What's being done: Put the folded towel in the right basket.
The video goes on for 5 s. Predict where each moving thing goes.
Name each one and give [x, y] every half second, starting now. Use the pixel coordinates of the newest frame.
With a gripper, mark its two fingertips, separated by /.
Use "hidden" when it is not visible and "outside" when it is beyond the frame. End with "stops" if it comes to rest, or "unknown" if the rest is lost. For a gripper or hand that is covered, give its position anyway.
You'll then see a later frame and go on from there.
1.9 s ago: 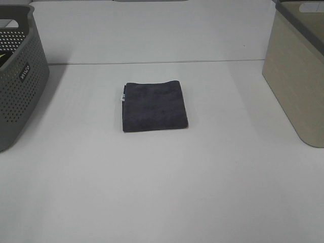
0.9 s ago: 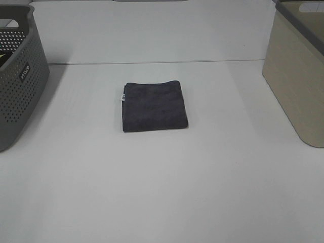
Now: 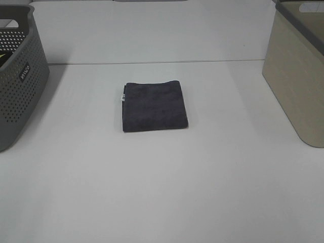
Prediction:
black robot gripper: outside outside outside outside outside outside [232, 20]/[259, 23] [196, 67]/[218, 74] [178, 93]/[197, 101] [176, 96]/[195, 104] [176, 98]/[195, 105]

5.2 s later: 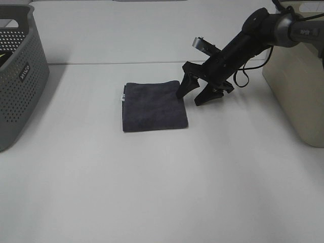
dark folded towel: [154, 106] [150, 108] [181, 74] [215, 38] [249, 2] [294, 21] [321, 32] hidden hidden hidden hidden
black robot gripper: [178, 98]/[196, 105] [162, 101]/[179, 106] outside outside outside outside outside outside outside outside outside

